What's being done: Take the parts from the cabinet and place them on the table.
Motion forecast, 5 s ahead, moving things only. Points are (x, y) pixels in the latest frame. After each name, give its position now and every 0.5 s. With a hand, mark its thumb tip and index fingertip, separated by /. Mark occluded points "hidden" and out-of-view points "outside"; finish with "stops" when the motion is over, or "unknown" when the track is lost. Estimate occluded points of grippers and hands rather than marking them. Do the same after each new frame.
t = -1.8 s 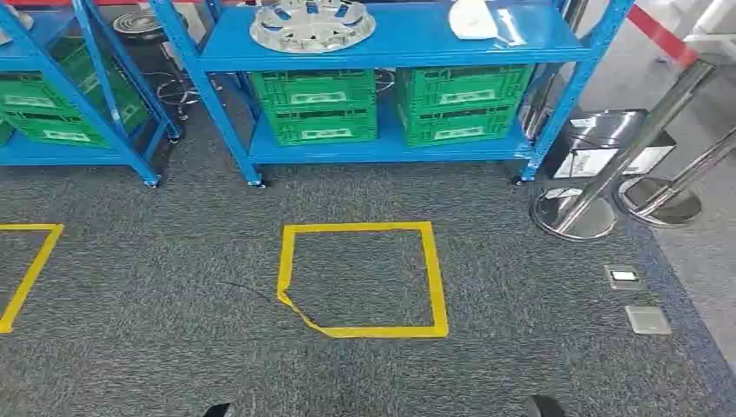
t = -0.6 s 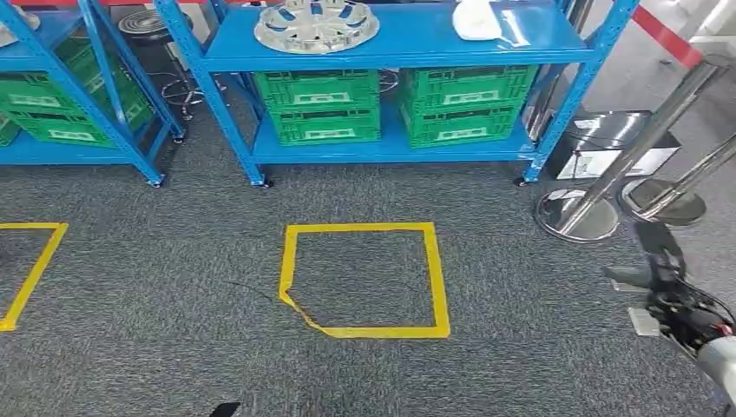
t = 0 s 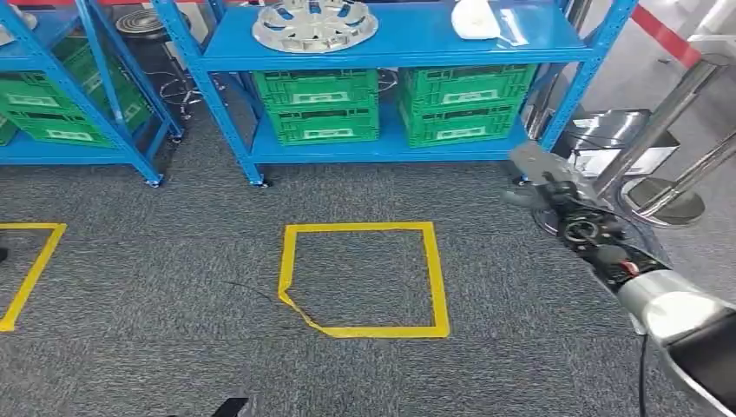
white plastic mirror cover: (475, 16) (477, 16) (475, 16) (474, 16) (474, 16) (474, 16) (474, 17) (484, 23) (449, 14) (453, 20) (454, 23)
right robot hand: (506, 196)/(531, 150) (479, 215)/(504, 170) (477, 216)/(517, 170) (482, 212)/(528, 165) (484, 210)/(533, 166) (485, 210)/(536, 167) (440, 209)/(480, 166) (390, 202)/(416, 162) (414, 205)/(409, 169) (409, 205)/(405, 172) (406, 205)/(402, 173)

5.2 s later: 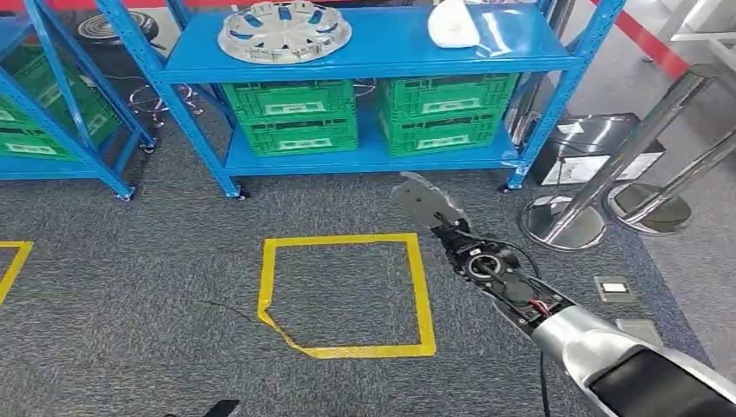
white plastic mirror cover: (453, 23) (453, 23) (438, 27) (431, 32) (435, 37) (435, 48) (436, 60) (438, 78) (448, 86) stops

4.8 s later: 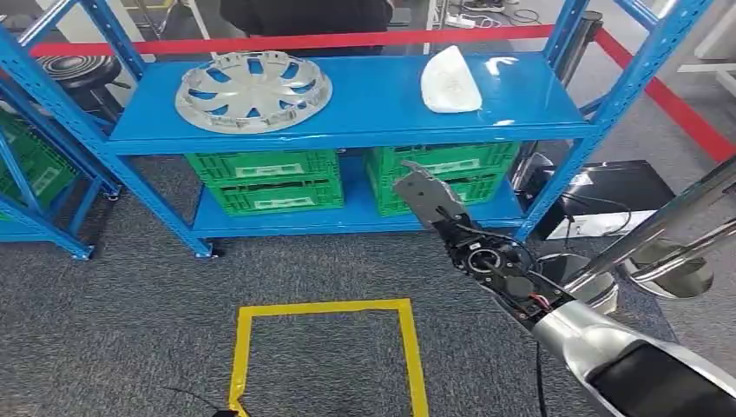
white plastic mirror cover: (450, 83) (450, 83) (450, 83) (450, 83) (450, 83) (450, 83) (452, 86) (441, 103) (423, 124) (424, 141) (422, 144)
right robot hand: (408, 196)/(403, 162) (406, 195)/(399, 161) (404, 194)/(395, 159) (402, 195)/(393, 160) (401, 198)/(393, 164) (406, 202)/(398, 169) (409, 203)/(401, 168) (417, 205)/(410, 171) (427, 208)/(422, 174) (430, 202)/(423, 164) (421, 170)/(420, 134)

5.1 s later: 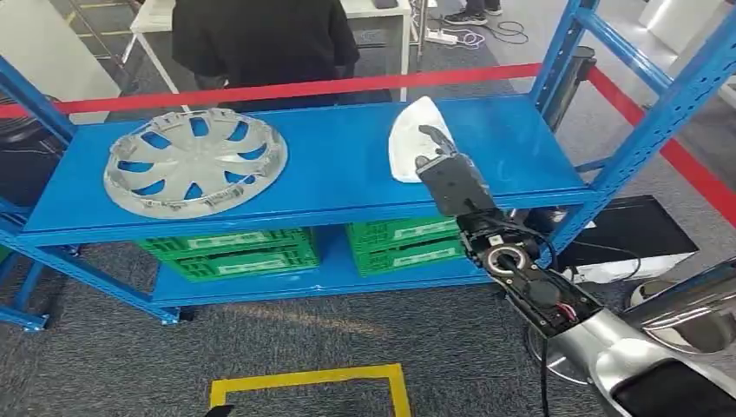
white plastic mirror cover: (421, 144) (429, 146) (414, 165) (411, 182) (429, 185) (409, 188) (409, 191) (409, 196) (400, 197) (397, 200) (405, 201)
right robot hand: (419, 162)/(420, 127) (458, 155)/(473, 131) (465, 162)/(480, 137) (468, 168)/(480, 142) (462, 174)/(473, 146) (430, 205)/(439, 163) (399, 228)/(410, 183) (387, 238)/(396, 196) (382, 239)/(391, 199) (379, 241)/(384, 201) (376, 240)/(379, 199)

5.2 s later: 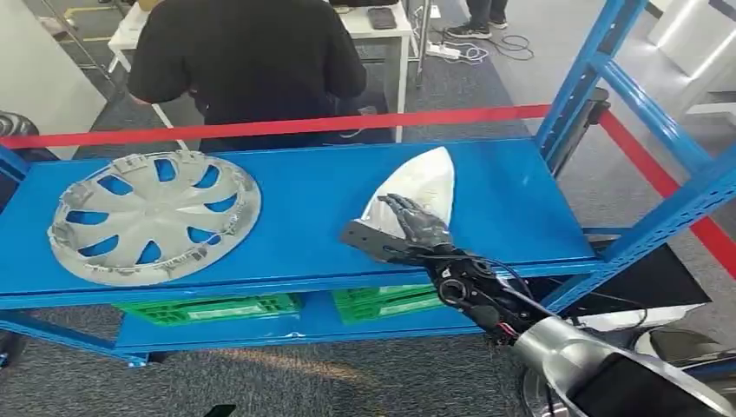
white plastic mirror cover: (411, 202) (406, 202) (407, 202) (409, 200) (414, 200) (418, 200) (416, 190) (401, 146) (299, 188) (196, 230) (103, 287)
right robot hand: (375, 238)/(378, 197) (371, 253)/(373, 207) (371, 259)/(371, 213) (378, 247)/(381, 222) (378, 240)/(384, 223) (376, 237)/(383, 222) (369, 219)/(383, 210) (366, 194)/(378, 179) (294, 224)/(305, 199) (222, 255)/(231, 220) (144, 310)/(142, 268)

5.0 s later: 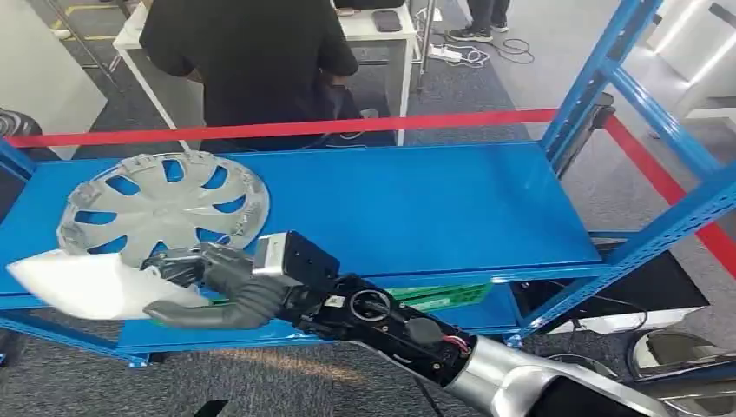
white plastic mirror cover: (103, 286) (97, 305) (93, 325) (99, 339) (118, 339) (130, 341) (140, 343) (141, 344) (129, 346) (129, 344) (137, 342)
right robot hand: (145, 309)/(143, 266) (136, 329)/(133, 288) (129, 348)/(125, 308) (137, 359)/(134, 319) (148, 357)/(146, 319) (152, 358)/(151, 320) (158, 361)/(155, 323) (162, 364)/(157, 326) (158, 366)/(152, 329) (159, 363)/(153, 326) (163, 360)/(159, 322)

